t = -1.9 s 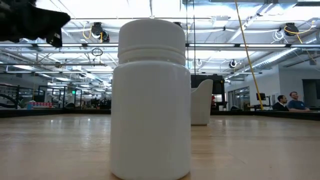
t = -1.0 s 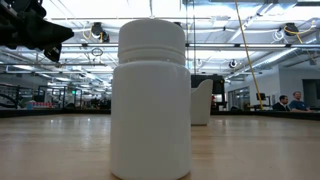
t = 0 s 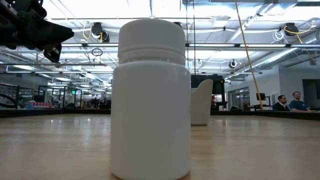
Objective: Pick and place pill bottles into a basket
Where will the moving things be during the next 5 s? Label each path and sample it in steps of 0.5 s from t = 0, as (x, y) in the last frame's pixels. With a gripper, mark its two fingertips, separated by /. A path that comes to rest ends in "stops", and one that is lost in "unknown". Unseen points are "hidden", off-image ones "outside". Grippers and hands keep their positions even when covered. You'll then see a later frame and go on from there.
white pill bottle: hidden hidden hidden hidden hidden hidden hidden hidden hidden (189, 88) (192, 95)
robot's right gripper: outside outside outside outside outside outside outside (178, 21)/(184, 30) (187, 56)/(191, 62) (196, 70)/(199, 74) (201, 82)/(204, 86)

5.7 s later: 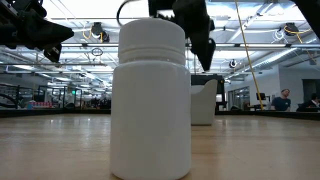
robot's left gripper: (73, 32)/(71, 30) (73, 32)/(71, 30) (73, 32)/(71, 30) (73, 32)/(71, 30) (73, 21)/(71, 18) outside outside outside outside (149, 33)/outside (129, 40)/outside
robot's right gripper: (202, 51)/(207, 61) (189, 32)/(189, 33) (235, 40)/(235, 40) (243, 35)/(243, 35) (255, 27)/(254, 28) stops

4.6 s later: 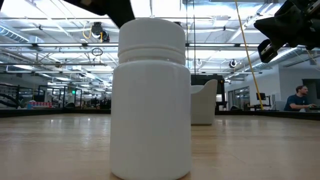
white pill bottle: (150, 102) (150, 102) (150, 102) (118, 102) (118, 102) (137, 95) (148, 38) (153, 8) (155, 52) (156, 89) (162, 102)
robot's left gripper: (141, 37)/outside (129, 43)/outside (108, 83)/(205, 21) (92, 99)/(190, 44) (100, 101)/(187, 55) (119, 93)/(164, 70) (147, 21)/(172, 0) (146, 5)/outside (154, 54)/(163, 47) (152, 89)/(159, 87) (160, 96)/(170, 93)

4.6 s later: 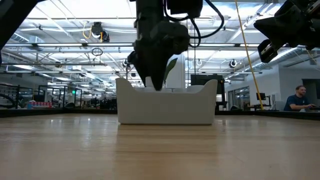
white pill bottle: (157, 95) (162, 102) (166, 104) stops
robot's left gripper: (153, 92)/(159, 90) (157, 97)/(170, 93) (158, 61)/(167, 53) outside (83, 53)/(83, 51) (67, 16)/(65, 13) (51, 9)/(49, 7) (62, 34)/(61, 33) stops

